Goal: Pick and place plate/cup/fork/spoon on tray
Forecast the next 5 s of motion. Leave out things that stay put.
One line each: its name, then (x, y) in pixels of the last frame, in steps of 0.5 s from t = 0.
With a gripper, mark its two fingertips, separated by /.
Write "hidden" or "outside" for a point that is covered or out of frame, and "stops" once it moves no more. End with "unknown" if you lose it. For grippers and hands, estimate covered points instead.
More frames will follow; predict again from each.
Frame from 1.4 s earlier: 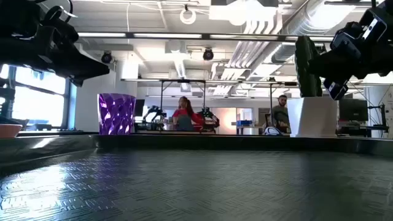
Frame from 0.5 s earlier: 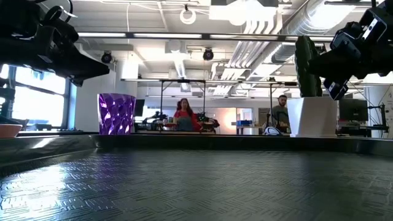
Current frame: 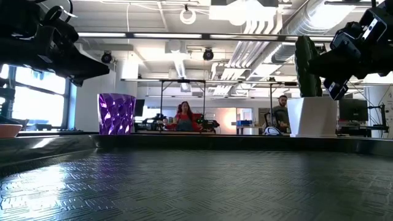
robot's left gripper: (108, 59)/(107, 57) (108, 59)/(107, 57) (108, 59)/(107, 57) (108, 59)/(107, 57) (108, 59)/(107, 57) (108, 59)/(107, 57) (108, 59)/(107, 56) (111, 41)/(110, 38) (111, 24)/(110, 21) (110, 16)/(109, 13) (109, 15)/(108, 9)

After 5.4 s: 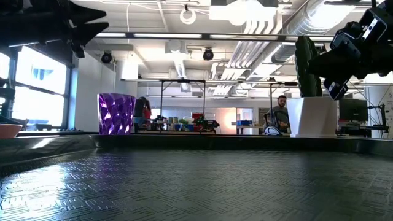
purple faceted cup: (116, 115) (116, 115) (116, 115) (116, 115) (116, 115) (116, 115) (122, 111) (129, 97) (135, 71) (140, 44) (132, 74)
robot's left gripper: (108, 9)/outside (120, 9)/(119, 2) (127, 36)/(127, 31) (127, 65)/(127, 62) (124, 86)/(125, 84) (123, 95)/(124, 94) (124, 94)/(124, 94) (144, 63)/(144, 63) (145, 14)/(145, 14) (127, 2)/(126, 2) (130, 30)/(130, 30)

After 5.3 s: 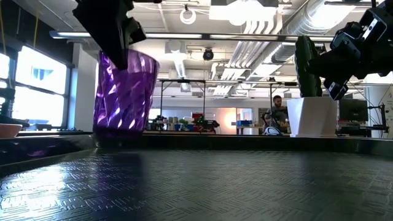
purple faceted cup: (125, 95) (125, 103) (124, 104) (123, 107) stops
robot's left gripper: (123, 50)/(123, 49) (127, 59)/(126, 58) (128, 59)/(126, 57) (126, 60)/(121, 53) (123, 43)/(116, 32) (138, 11)/outside outside outside outside outside outside
robot's right gripper: (308, 65)/(306, 70) (308, 65)/(306, 70) (308, 65)/(306, 70) (308, 65)/(306, 70) (308, 65)/(306, 70) (308, 65)/(306, 70) (307, 65)/(305, 70) (305, 61)/(305, 68) outside (320, 13)/(322, 20) (358, 22)/(363, 28)

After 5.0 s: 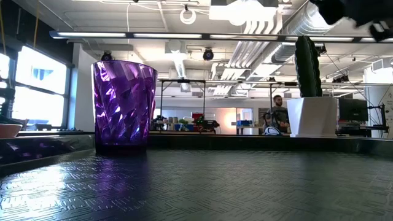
robot's right gripper: (358, 22)/(363, 28) outside outside outside outside outside outside outside outside outside outside

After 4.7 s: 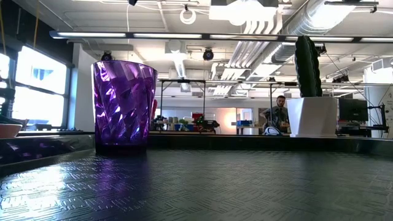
metal spoon: hidden (375, 82) (375, 109) (378, 136) (379, 145) (380, 148) (382, 149) stops

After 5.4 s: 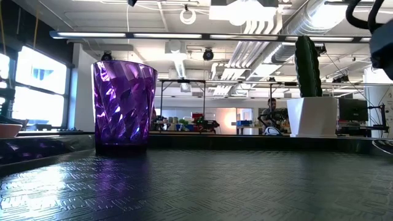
robot's left gripper: outside outside (107, 0)/outside (71, 31)/(66, 24) (43, 45)/(31, 37) (12, 64)/outside (5, 84)/outside outside outside outside outside
robot's right gripper: outside (389, 109)/outside (324, 99)/(341, 106) (313, 107)/(325, 112) (298, 91)/(307, 95) (277, 44)/(283, 49) (262, 11)/(268, 17) stops

